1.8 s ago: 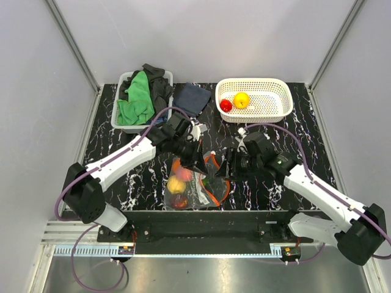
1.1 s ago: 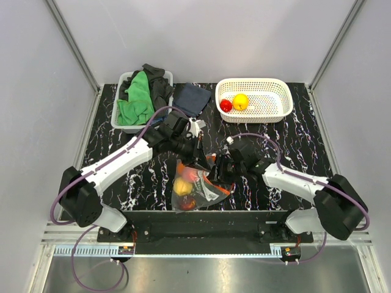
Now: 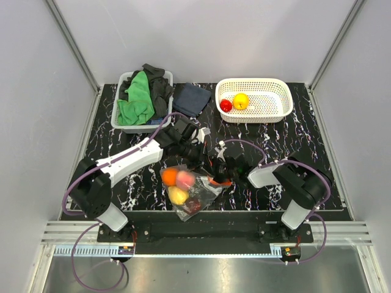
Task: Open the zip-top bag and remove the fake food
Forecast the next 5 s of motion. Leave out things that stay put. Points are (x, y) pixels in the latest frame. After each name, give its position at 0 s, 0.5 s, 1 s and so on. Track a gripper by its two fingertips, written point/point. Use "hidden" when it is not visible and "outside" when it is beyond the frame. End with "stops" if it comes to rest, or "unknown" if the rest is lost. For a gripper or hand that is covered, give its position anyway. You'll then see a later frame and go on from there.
clear zip-top bag with orange zipper: (194, 189) (201, 195) (200, 192) (200, 194) (199, 195) (199, 191) (200, 185) (200, 183) (200, 181) stops
green avocado: hidden (197, 183) (219, 174) (234, 139) (257, 102) (260, 95) (263, 98) (262, 99) stops
pink peach: (185, 180) (192, 192) (198, 190) (199, 193) (197, 195) (197, 192) (197, 186) (199, 184) (200, 182) (201, 180) (201, 178)
pale yellow fruit: (178, 195) (187, 208) (187, 205) (185, 206) (182, 207) (182, 202) (182, 196) (183, 194) (184, 191) stops
dark red apple: (192, 206) (202, 217) (202, 215) (200, 217) (197, 218) (195, 214) (194, 208) (195, 206) (196, 202) stops
orange fruit: (170, 177) (180, 191) (180, 187) (179, 189) (178, 189) (179, 184) (180, 178) (181, 176) (183, 173) stops
robot's left gripper: (214, 175)/(214, 175) (212, 172)/(212, 172) (209, 171)/(209, 171) (205, 175)/(205, 175) (203, 176)/(203, 176) (202, 172)/(202, 172) (204, 165)/(204, 165) (207, 162)/(207, 162) (208, 161)/(208, 161) stops
robot's right gripper: (194, 178)/(198, 181) (210, 182)/(215, 184) (224, 174)/(230, 175) (237, 140)/(245, 142) (259, 102)/(265, 106) (262, 94)/(266, 98) (258, 96)/(267, 106) (237, 119)/(245, 124) (220, 171)/(226, 173) (211, 173)/(217, 175) (216, 156)/(227, 157)

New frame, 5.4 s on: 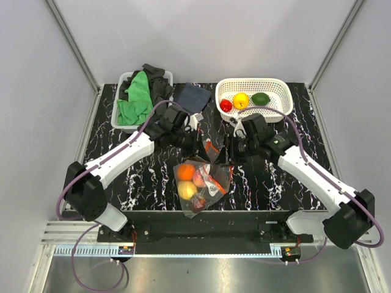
clear zip-top bag with orange zipper: (202, 181) (203, 185) (203, 188) (202, 190) (196, 185) (189, 182) (186, 182) (188, 177) (197, 172) (208, 169) (214, 169)
pink peach: (201, 178) (204, 182) (204, 186) (204, 189) (208, 172) (227, 120) (253, 102) (258, 108) (259, 110) (261, 110) (256, 110)
pale yellow fruit: (187, 190) (187, 191) (187, 193) (185, 194) (178, 193) (172, 191) (169, 191) (170, 187) (179, 181) (189, 175) (197, 175)
dark red apple: (198, 202) (199, 204) (200, 205) (198, 207) (192, 204) (187, 201) (184, 202) (183, 199) (188, 194) (196, 189) (204, 189)
orange fruit: (186, 172) (185, 173) (185, 175) (185, 176) (179, 175) (173, 174) (170, 173) (171, 170) (180, 164) (191, 158) (199, 158)
robot's left gripper: (210, 161)/(210, 161) (212, 163)/(212, 163) (218, 168)/(218, 168) (215, 174)/(215, 174) (202, 166)/(202, 166) (193, 163)/(193, 163) (189, 165)/(189, 165) (193, 160)/(193, 160) (200, 149)/(200, 149) (215, 151)/(215, 151) (221, 147)/(221, 147)
robot's right gripper: (215, 164)/(220, 165) (204, 170)/(212, 172) (202, 181)/(213, 185) (202, 186)/(208, 190) (206, 171)/(216, 174) (222, 114)/(233, 118) (257, 96)/(266, 103) (254, 98)/(267, 107) (252, 116)/(267, 125) (229, 154)/(233, 157) (216, 163)/(219, 165)

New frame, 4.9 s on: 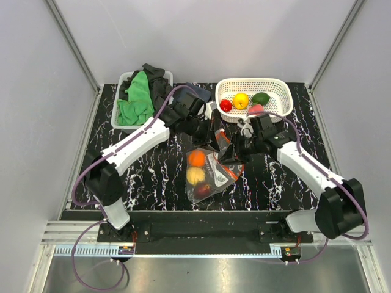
clear zip-top bag with orange zipper: (213, 170) (217, 169) (217, 171) (215, 174) (218, 170) (225, 161) (226, 172) (225, 168) (220, 168) (216, 171) (216, 170)
pale yellow fruit: (195, 176) (202, 172) (200, 172) (198, 173) (201, 171) (210, 164) (215, 175) (214, 174) (210, 175) (207, 178) (208, 177)
dark red apple: (203, 190) (207, 186) (207, 187) (206, 189) (209, 185) (222, 177) (226, 187) (225, 186) stops
orange fruit: (197, 159) (205, 156) (205, 157) (204, 158) (205, 154) (210, 148) (215, 161) (213, 158) (206, 159) (200, 162) (198, 162)
robot's left gripper: (219, 150)/(219, 150) (225, 146)/(225, 146) (230, 147)/(230, 147) (228, 154)/(228, 154) (230, 151)/(230, 151) (223, 145)/(223, 145) (209, 160)/(209, 160) (216, 153)/(216, 153) (222, 149)/(222, 149) (218, 157)/(218, 157) (215, 160)/(215, 160)
robot's right gripper: (220, 161)/(222, 163) (212, 171)/(219, 175) (209, 176)/(218, 182) (207, 184)/(217, 190) (207, 181)/(219, 187) (217, 167)/(233, 169) (216, 181)/(231, 183) (215, 170)/(225, 171) (209, 166)/(220, 167) (202, 173)/(215, 175) (202, 175)/(214, 177)

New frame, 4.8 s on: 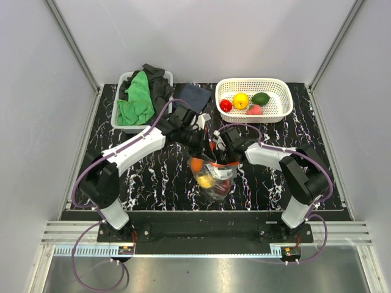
clear zip-top bag with orange zipper: (215, 172) (217, 168) (222, 164) (227, 167) (224, 166) (214, 163) (208, 159) (204, 161) (207, 156) (208, 153) (208, 153)
pale yellow fruit: (206, 179) (210, 173) (220, 173) (220, 162) (219, 158) (228, 142) (250, 101) (268, 102) (271, 109) (271, 109) hidden
dark red apple: (222, 186) (223, 182) hidden hidden hidden hidden (211, 166) (208, 166) (210, 162) hidden hidden
orange fruit: (197, 164) (199, 160) (207, 160) hidden hidden (213, 158) (207, 154) (206, 154) (202, 152) (200, 148) (200, 147)
robot's left gripper: (215, 160)/(215, 160) (214, 159)/(214, 159) (212, 153)/(212, 153) (211, 161)/(211, 161) (210, 166)/(210, 166) (196, 157)/(196, 157) (191, 152)/(191, 152) (186, 155)/(186, 155) (191, 146)/(191, 146) (198, 140)/(198, 140) (198, 142)/(198, 142)
robot's right gripper: (201, 175)/(212, 177) (205, 167)/(218, 167) (212, 164)/(226, 163) (212, 160)/(226, 160) (211, 153)/(224, 156) (214, 136)/(228, 138) (246, 95)/(259, 101) (264, 97)/(276, 102) (263, 101)/(280, 108) (230, 119)/(249, 121) (207, 137)/(211, 136)

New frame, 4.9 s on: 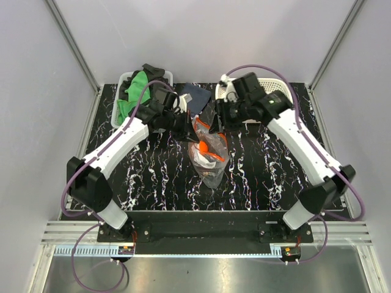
clear zip-top bag with orange zipper: (208, 153) (208, 156) (208, 160) (207, 161) (207, 161) (207, 160) (207, 159) (206, 160) (206, 160) (207, 156) (216, 161)
green avocado: hidden (260, 99) (260, 99) (260, 99) (260, 99) (260, 99) (260, 99) (261, 99) (264, 98) (270, 96) (269, 96)
dark red apple: hidden hidden hidden hidden hidden (206, 145) (222, 121) (247, 93) (253, 94) (248, 92) (248, 92)
orange fruit: (200, 147) (200, 148) hidden hidden hidden (198, 152) (197, 151) (197, 152) (198, 152) (199, 149) (203, 155)
robot's left gripper: (199, 141)/(199, 141) (196, 147)/(196, 147) (198, 147)/(198, 147) (198, 151)/(198, 151) (197, 153)/(197, 153) (197, 154)/(197, 154) (196, 155)/(196, 155) (194, 158)/(194, 158) (193, 157)/(193, 157) (197, 148)/(197, 148) (202, 146)/(202, 146)
robot's right gripper: (210, 132)/(217, 132) (205, 153)/(207, 153) (201, 163)/(210, 162) (199, 165)/(212, 163) (200, 164)/(211, 162) (198, 145)/(210, 144) (211, 113)/(224, 113) (244, 89)/(255, 92) (247, 87)/(263, 93) (236, 96)/(252, 102) (211, 137)/(217, 138)

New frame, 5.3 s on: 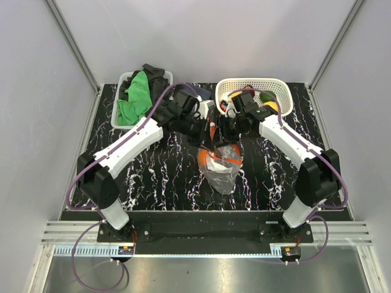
clear zip-top bag with orange zipper: (220, 164) (223, 165) (220, 164) (212, 167) (212, 171) (213, 172) (213, 172) (214, 174) (215, 174) (216, 169) (218, 161)
orange fruit: (206, 157) (209, 162) (204, 162) (197, 164) (199, 173) (205, 177) (206, 178) (208, 181) (210, 181) (211, 173) (213, 165)
robot's left gripper: (214, 149)/(214, 149) (219, 152)/(219, 152) (223, 153)/(223, 153) (224, 156)/(224, 156) (229, 157)/(230, 157) (201, 155)/(209, 156) (193, 175)/(195, 175) (198, 181)/(199, 181) (198, 180)/(200, 180) (195, 174)/(200, 174) (193, 167)/(201, 167)
robot's right gripper: (211, 145)/(216, 146) (212, 157)/(215, 158) (206, 157)/(215, 162) (198, 157)/(209, 165) (199, 163)/(210, 171) (201, 168)/(213, 175) (200, 169)/(213, 176) (202, 174)/(214, 180) (206, 177)/(213, 181) (206, 168)/(216, 172) (209, 155)/(220, 157)

